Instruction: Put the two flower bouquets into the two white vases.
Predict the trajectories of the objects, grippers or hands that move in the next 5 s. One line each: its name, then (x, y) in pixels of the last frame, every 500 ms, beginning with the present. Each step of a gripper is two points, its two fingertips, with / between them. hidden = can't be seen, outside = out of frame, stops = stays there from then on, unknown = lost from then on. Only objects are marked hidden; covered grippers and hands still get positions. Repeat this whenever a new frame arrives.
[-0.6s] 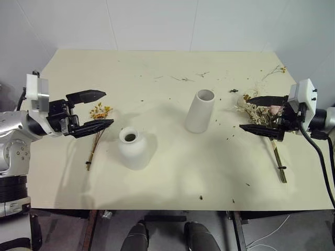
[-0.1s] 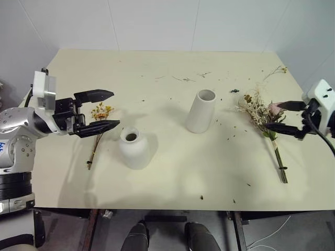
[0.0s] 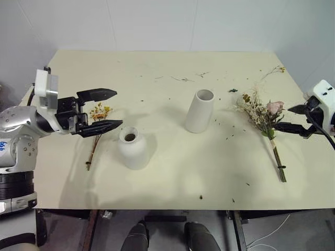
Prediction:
pink rose and white flower bouquet: (263, 123) (260, 122) (258, 120) (252, 56) (235, 11) (210, 28) (186, 55) (186, 57) (184, 56) (187, 56) (188, 56)
yellow dried flower bouquet: (97, 129) (95, 129) (94, 130) (94, 129) (95, 129) (94, 129) (94, 129) (95, 129) (94, 129) (97, 127) (92, 101)
left gripper: (117, 93)/(123, 121) (119, 93)/(125, 123) (120, 93)/(128, 125) (119, 89)/(127, 119) (113, 87)/(124, 113) (99, 91)/(114, 114) (77, 94)/(97, 114) (72, 124)/(92, 133) (85, 136)/(98, 140) (94, 144)/(98, 145) (90, 122)/(93, 123)
right gripper: (287, 110)/(271, 125) (277, 122)/(267, 132) (267, 135)/(263, 138) (249, 82)/(247, 84) (219, 38)/(217, 41) (206, 51)/(199, 57) (209, 62)/(194, 78) (236, 81)/(227, 106) (222, 103)/(221, 135) (212, 106)/(213, 142) (212, 103)/(210, 137)

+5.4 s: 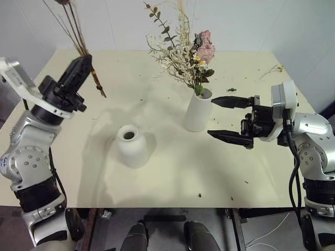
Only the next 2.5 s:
yellow dried flower bouquet: (72, 24) (93, 41) (112, 56) (117, 79) (123, 101) (127, 114)
left gripper: (88, 55)/(91, 56) (107, 81)/(110, 82) (125, 102)/(127, 104) (113, 107)/(119, 118) (102, 112)/(111, 132) (97, 119)/(106, 145)
right gripper: (210, 101)/(207, 131) (211, 99)/(206, 128) (212, 97)/(206, 124) (213, 97)/(206, 124) (213, 96)/(207, 124) (217, 97)/(211, 124)

